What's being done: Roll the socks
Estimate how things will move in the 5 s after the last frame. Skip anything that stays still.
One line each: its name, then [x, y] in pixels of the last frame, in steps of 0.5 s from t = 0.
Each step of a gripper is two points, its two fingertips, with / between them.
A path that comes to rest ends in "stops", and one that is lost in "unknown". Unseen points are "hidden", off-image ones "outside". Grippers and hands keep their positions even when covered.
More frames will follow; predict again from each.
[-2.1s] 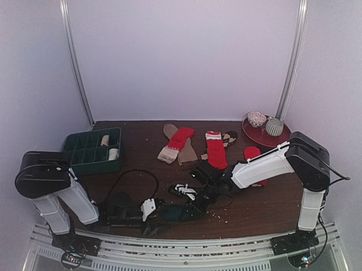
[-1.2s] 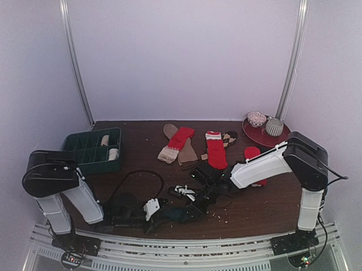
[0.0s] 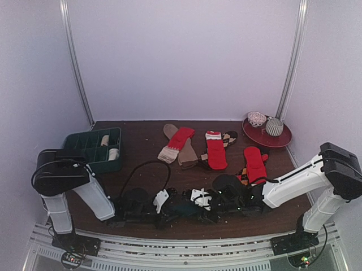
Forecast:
dark teal sock: [183, 209] [182, 209] [179, 209] [176, 210] stops
left gripper: [179, 216]/[178, 211] [179, 216]/[178, 211] [171, 221]/[169, 213] [164, 223]/[162, 213] [174, 216]/[171, 206] [174, 217]/[173, 207] [167, 215]/[171, 207] [161, 215]/[169, 208] [161, 218]/[170, 213] [165, 219]/[176, 212] [168, 218]/[178, 211]
right gripper: [191, 211]/[197, 219] [187, 211]/[194, 218] [184, 212]/[191, 217] [179, 212]/[187, 216] stops

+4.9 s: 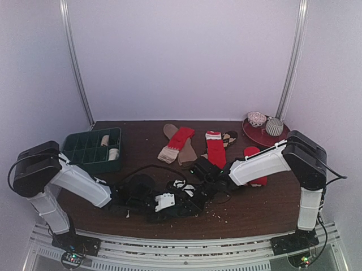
dark teal sock: [174, 211] [171, 205] [151, 178] [106, 156] [100, 153] hidden hidden hidden hidden hidden hidden
left gripper: [167, 219]/[178, 211] [167, 211]/[175, 206] [148, 186]/[156, 178] [106, 161]/[110, 156] [99, 159]/[103, 155] [100, 160]/[103, 157] [102, 160]/[105, 158] [101, 160]/[105, 158] [99, 159]/[103, 157] [99, 158]/[104, 156] [99, 156]/[104, 154]
right gripper: [178, 212]/[186, 216] [181, 207]/[191, 212] [192, 186]/[209, 192] [198, 186]/[215, 191] [200, 185]/[218, 191] [200, 187]/[219, 193] [200, 189]/[219, 194] stops

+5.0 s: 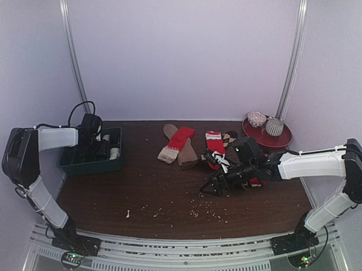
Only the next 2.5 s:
left gripper: [98, 156]/[104, 155] [105, 137]/[108, 133] [102, 147]/[107, 143] [100, 154]/[106, 152] stops
right gripper: [200, 191]/[219, 196] [203, 179]/[221, 188] [211, 162]/[224, 175] [212, 165]/[223, 178] [211, 166]/[223, 179] [211, 167]/[222, 180]

